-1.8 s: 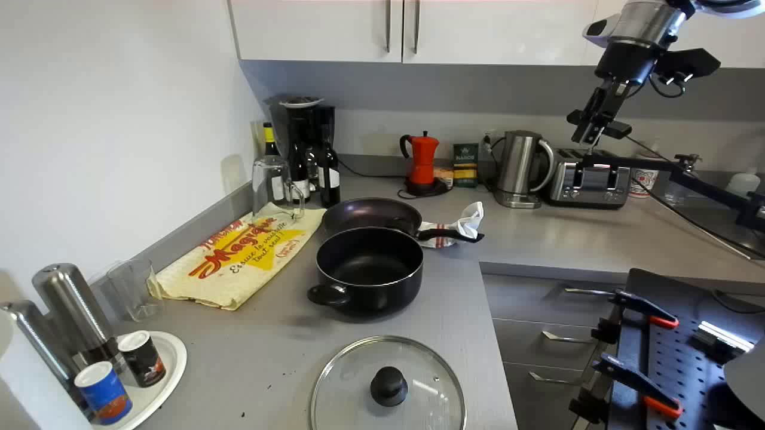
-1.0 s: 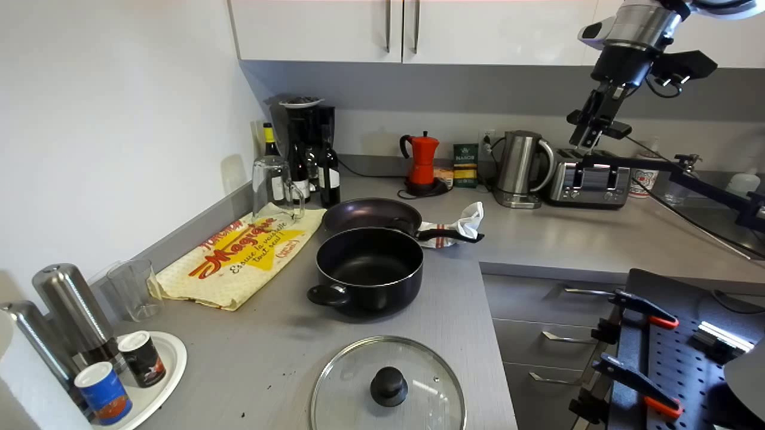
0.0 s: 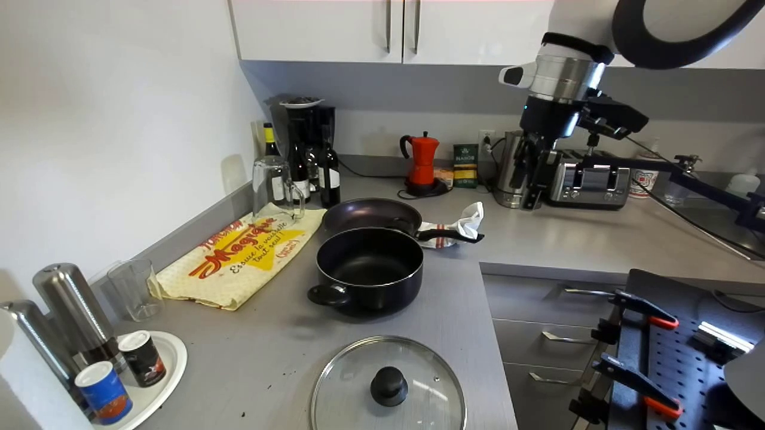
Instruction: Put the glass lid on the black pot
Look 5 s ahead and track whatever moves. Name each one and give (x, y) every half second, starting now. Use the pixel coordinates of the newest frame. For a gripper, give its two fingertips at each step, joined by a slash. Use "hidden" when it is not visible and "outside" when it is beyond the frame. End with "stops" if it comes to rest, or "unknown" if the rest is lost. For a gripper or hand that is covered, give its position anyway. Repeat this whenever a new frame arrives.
glass lid with black knob: (387, 397) (387, 397) (387, 397) (387, 397) (387, 397) (387, 397) (386, 398) (384, 398) (397, 410) (427, 426) (439, 399)
gripper: (512, 187)/(522, 208) (473, 220)/(483, 248) (434, 252)/(443, 284) (412, 285)/(421, 319) (398, 316)/(408, 355) (385, 344)/(397, 386) (384, 360)/(397, 404) (384, 371)/(392, 398) (387, 377)/(395, 401) (421, 400)/(434, 429) (434, 369)/(448, 399)

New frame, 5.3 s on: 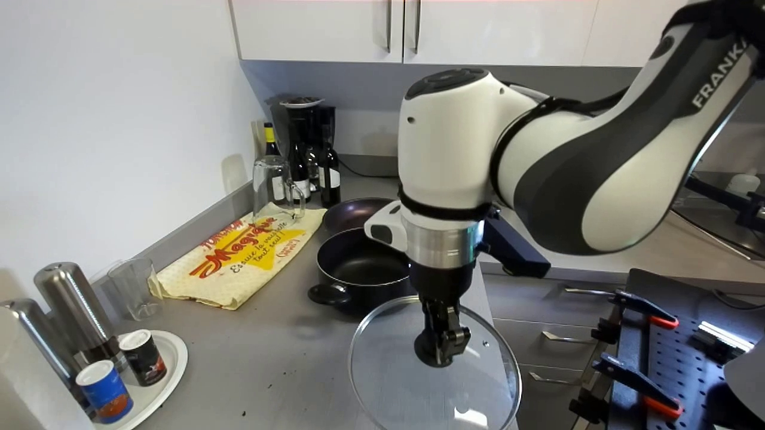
glass lid with black knob: (435, 365) (425, 285) (408, 267) (390, 254) (374, 243) (370, 247) (367, 251) (363, 254) (359, 258) stops
black pot: (369, 271) (369, 271) (369, 271) (369, 271) (369, 271) (368, 272) (367, 272) (363, 276) (359, 279) stops
gripper: (429, 332)/(440, 359) (423, 255)/(427, 275) (409, 211)/(408, 226) (389, 211)/(386, 223) (376, 222)/(373, 234) (371, 229)/(368, 240) (370, 231)/(367, 243) (366, 233)/(362, 245) (363, 237)/(360, 249) (361, 240)/(358, 252) (360, 236)/(354, 258)

